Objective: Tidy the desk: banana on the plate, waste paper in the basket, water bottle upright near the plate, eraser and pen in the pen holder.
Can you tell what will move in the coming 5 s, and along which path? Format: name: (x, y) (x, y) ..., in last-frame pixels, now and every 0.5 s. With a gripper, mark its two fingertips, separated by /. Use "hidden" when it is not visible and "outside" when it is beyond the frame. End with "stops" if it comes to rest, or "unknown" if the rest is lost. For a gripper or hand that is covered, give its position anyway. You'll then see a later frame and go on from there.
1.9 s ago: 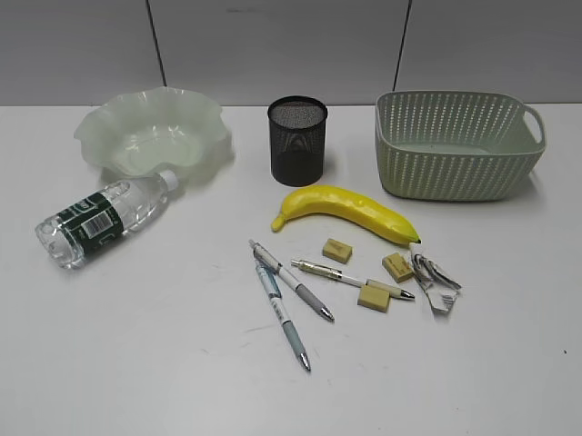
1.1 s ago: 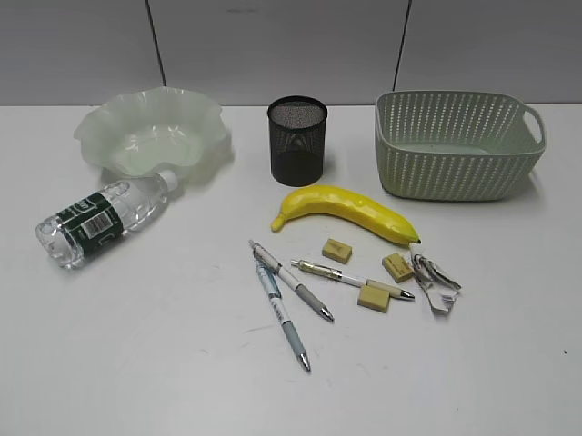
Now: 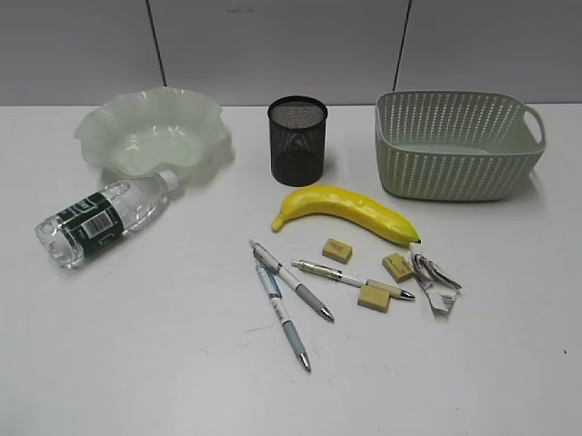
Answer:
yellow banana: (346, 210) (346, 210) (346, 210) (346, 210) (346, 210) (346, 209) (346, 201) (337, 119) (200, 68) (159, 113) (157, 131)
robot's left gripper: outside outside (158, 134)/(181, 148) (291, 151)/(316, 175) (289, 184)/(311, 208) (288, 200)/(302, 217) (286, 195)/(298, 209) (267, 129)/(284, 142) (120, 66)/(142, 77) (96, 122)/(116, 129) (92, 124)/(123, 134)

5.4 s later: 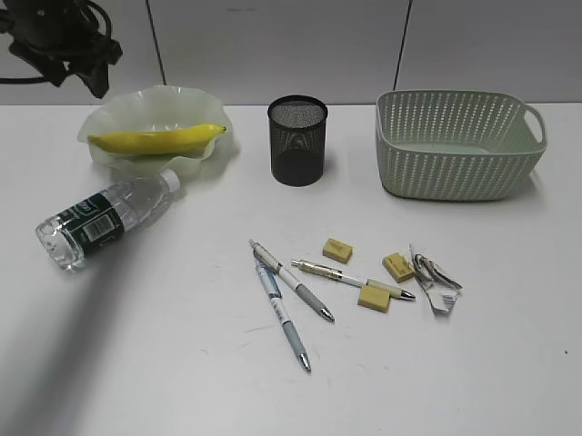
crumpled waste paper: (435, 280) (435, 280) (435, 280) (435, 280) (435, 280) (435, 280) (435, 280) (435, 280) (434, 278) (438, 207) (451, 67)
robot's left gripper: (62, 76)/(99, 86) outside outside stops
robot's right gripper: outside outside outside outside outside outside (506, 250)/(545, 236) (435, 267)/(469, 252) (420, 283)/(449, 269) (444, 259)/(445, 258) (458, 76)/(460, 75)

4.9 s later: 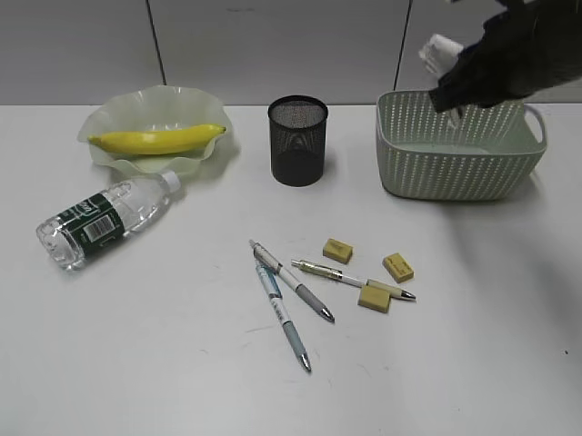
crumpled waste paper: (446, 75) (444, 93) (428, 142) (426, 150) stops
robot's left gripper: outside outside outside outside outside outside outside outside/(32, 209) (80, 182)/(113, 203) (94, 209)/(121, 232) (93, 219)/(119, 236)
robot's right gripper: (453, 91)/(455, 90) (447, 102)/(452, 100) (436, 121)/(481, 110) (527, 145)/outside outside outside stops

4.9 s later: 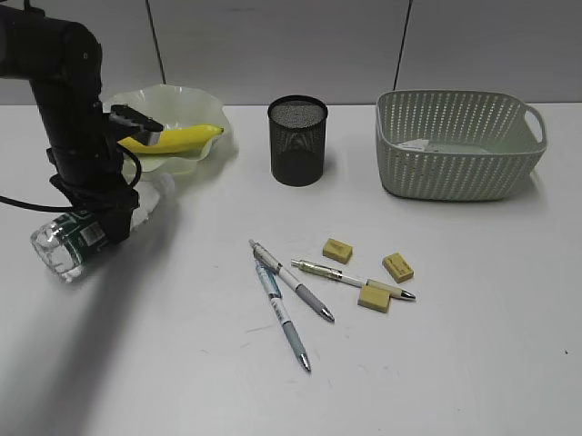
water bottle with green label: (101, 226) (96, 195) (88, 181) (81, 166) (108, 168) (143, 174) (168, 180) (162, 186) (156, 190) stops
robot's left gripper: (96, 216)/(120, 234) (91, 192)/(120, 206) (96, 115)/(132, 123) (63, 166)/(109, 171) (115, 157)/(156, 165) (158, 172)/(194, 182) (161, 175)/(197, 184) (153, 184)/(191, 193) (149, 186)/(192, 197) (117, 188)/(164, 201) (57, 156)/(112, 169)

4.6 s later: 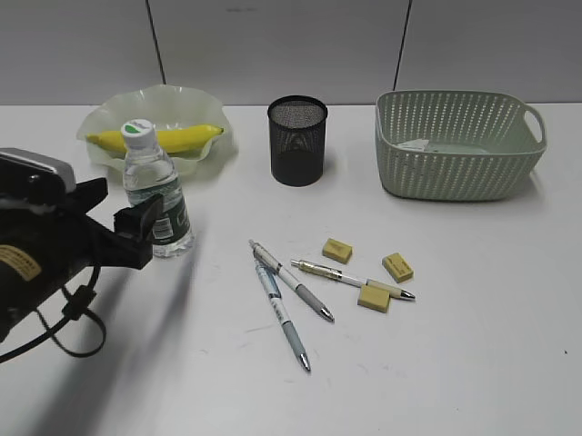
beige and white pen: (353, 280) (353, 280) (353, 280) (353, 280) (353, 280) (353, 280) (353, 280) (353, 280) (353, 280) (353, 280) (328, 207)
tan eraser: (374, 299) (374, 299) (374, 299) (374, 299) (374, 299) (374, 299) (374, 299) (374, 299) (374, 299) (374, 299) (362, 324)
robot's left gripper: (110, 190)/(158, 203) (52, 155)/(107, 168) outside outside stops
robot's right gripper: outside outside outside outside outside (446, 200)/(477, 164) (354, 208)/(373, 180) (350, 270)/(361, 243) (336, 290)/(346, 264) (328, 286)/(337, 262) (320, 246)/(324, 239)

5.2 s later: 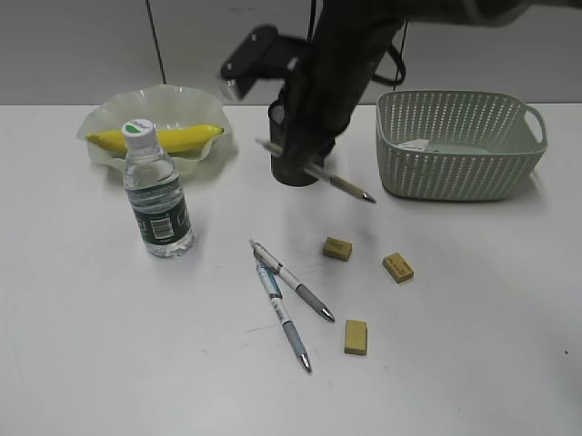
beige and white pen: (316, 171) (260, 45) (283, 35) (286, 61) (289, 126) (288, 133) stops
robot's right gripper: (296, 170)/(300, 162) (243, 7)/(252, 2) (273, 1)/outside (282, 47)/(290, 45) (273, 73)/(299, 66) (286, 59)/(316, 45) (403, 69)/(440, 49) (540, 77)/outside outside stops

